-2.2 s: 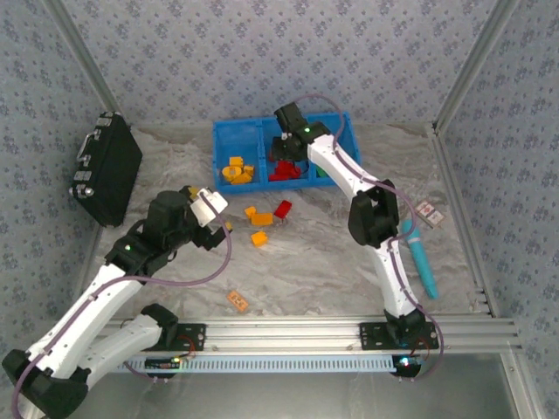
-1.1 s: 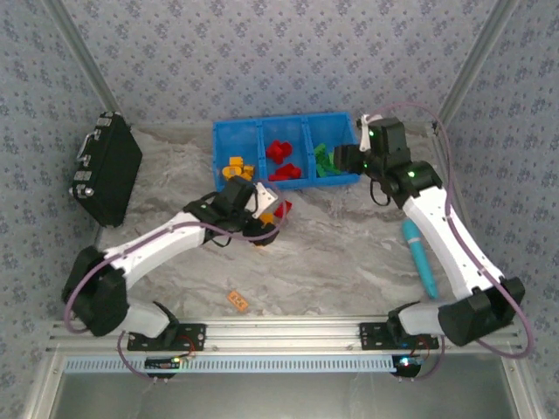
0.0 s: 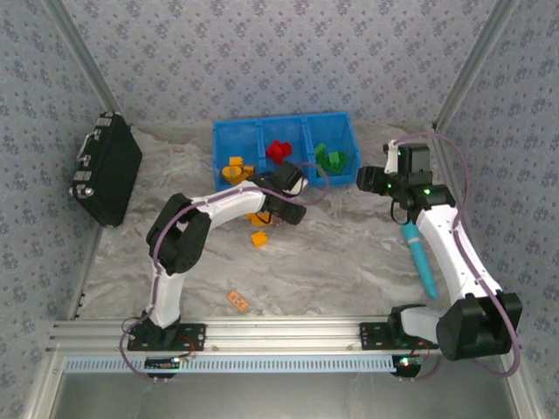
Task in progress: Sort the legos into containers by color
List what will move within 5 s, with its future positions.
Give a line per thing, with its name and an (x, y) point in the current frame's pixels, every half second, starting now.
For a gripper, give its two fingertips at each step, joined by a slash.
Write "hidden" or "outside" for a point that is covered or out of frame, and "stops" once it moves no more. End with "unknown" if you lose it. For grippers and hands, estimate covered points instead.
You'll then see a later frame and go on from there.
robot's left gripper: (278, 203)/(297, 215) (275, 204)/(293, 216) (274, 206)/(289, 215) (279, 209)/(289, 215) (287, 198)/(296, 204) (290, 163)/(302, 170) (277, 195)/(293, 205) (279, 201)/(296, 210) (281, 209)/(291, 214) (283, 210)/(290, 214) (287, 170)/(295, 174)
robot's right gripper: (362, 175)/(384, 177) (362, 175)/(384, 177) (360, 176)/(381, 179) (357, 178)/(377, 180) (358, 177)/(378, 179) (358, 178)/(378, 181) (357, 178)/(377, 181) (356, 180)/(376, 182) (355, 180)/(375, 183) (355, 180)/(375, 183) (354, 189)/(373, 192)

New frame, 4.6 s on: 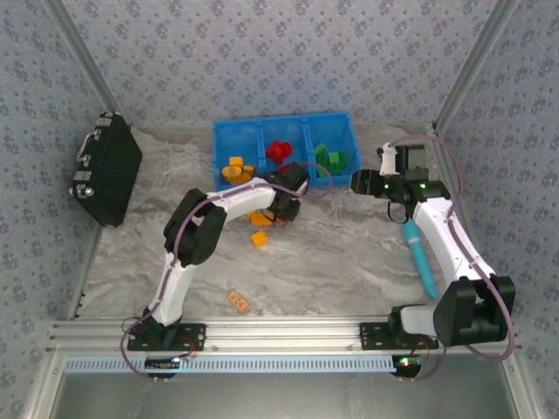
red lego brick: (284, 213) hidden hidden (275, 161) (275, 161) (275, 161) (275, 161) (275, 161) (275, 161) (275, 161) hidden
long yellow lego brick: (262, 219) (262, 219) (262, 219) (262, 219) (262, 219) (262, 219) (262, 219) (262, 219) (260, 223) (257, 214) (243, 190)
robot's left gripper: (282, 209)/(289, 213) (283, 152)/(291, 154) (280, 158)/(287, 159) (281, 157)/(297, 160) (267, 103)/(286, 108) (165, 137)/(192, 140) (153, 167)/(181, 172) (153, 170)/(181, 176) (153, 170)/(181, 176) (151, 178)/(180, 185) (174, 201)/(198, 212)
robot's right gripper: (355, 181)/(375, 183) (350, 195)/(369, 197) (328, 215)/(347, 207) (311, 230)/(329, 219) (295, 240)/(306, 211) (272, 224)/(271, 197) (267, 222)/(263, 199) (267, 229)/(263, 208) (269, 229)/(267, 218) (268, 226)/(267, 218) (246, 183)/(246, 175)

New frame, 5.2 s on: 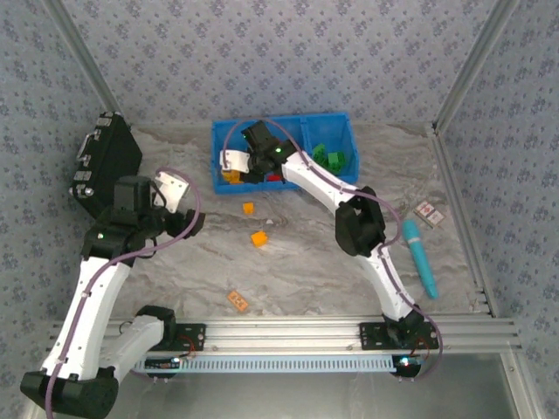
robot's left gripper: (178, 203)/(201, 214) (193, 213)/(213, 226) (229, 227)/(244, 244) (254, 236)/(266, 254) (261, 233)/(272, 249) (262, 230)/(273, 244) (262, 226)/(273, 240) (255, 213)/(268, 229) (249, 221)/(262, 236) (255, 229)/(266, 242) (259, 227)/(264, 233)
robot's right gripper: (242, 175)/(243, 167) (240, 177)/(243, 161) (247, 169)/(252, 150) (310, 157)/(331, 132) (350, 185)/(380, 166) (357, 190)/(387, 173) (352, 191)/(380, 174) (347, 188)/(375, 171) (344, 187)/(371, 169) stops

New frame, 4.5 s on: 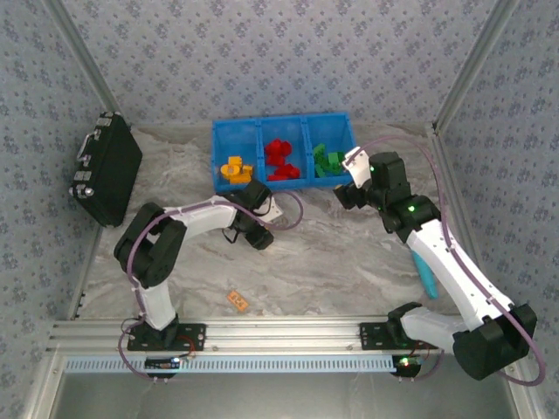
robot's left gripper: (255, 229)/(266, 242) (259, 227)/(264, 233) (245, 163)/(253, 168) (236, 159)/(248, 165) (227, 154)/(244, 161) (224, 203)/(243, 205) (233, 210)/(252, 209) (237, 208)/(256, 207) (237, 211)/(254, 209) (244, 208)/(254, 207) (241, 202)/(250, 202)
robot's right gripper: (341, 186)/(367, 168) (341, 186)/(369, 167) (342, 192)/(372, 175) (343, 196)/(375, 181) (341, 199)/(372, 185) (349, 184)/(383, 177) (350, 178)/(384, 173) (347, 180)/(380, 174) (341, 181)/(373, 176) (336, 178)/(367, 172) (336, 180)/(367, 174)

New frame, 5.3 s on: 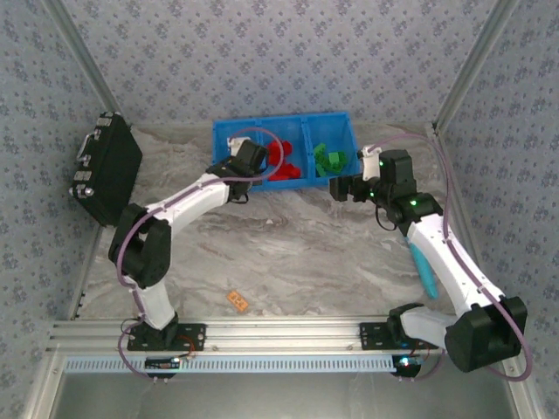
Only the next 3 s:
robot's left gripper: (238, 171)/(247, 170) (223, 162)/(234, 161) (222, 155)/(239, 154) (152, 174)/(179, 170) (142, 216)/(172, 208) (156, 201)/(186, 197) (158, 202)/(188, 199)
robot's right gripper: (334, 181)/(364, 176) (335, 187)/(363, 182) (338, 192)/(366, 188) (352, 190)/(383, 188) (355, 189)/(385, 186) (366, 192)/(396, 190) (369, 199)/(398, 199)

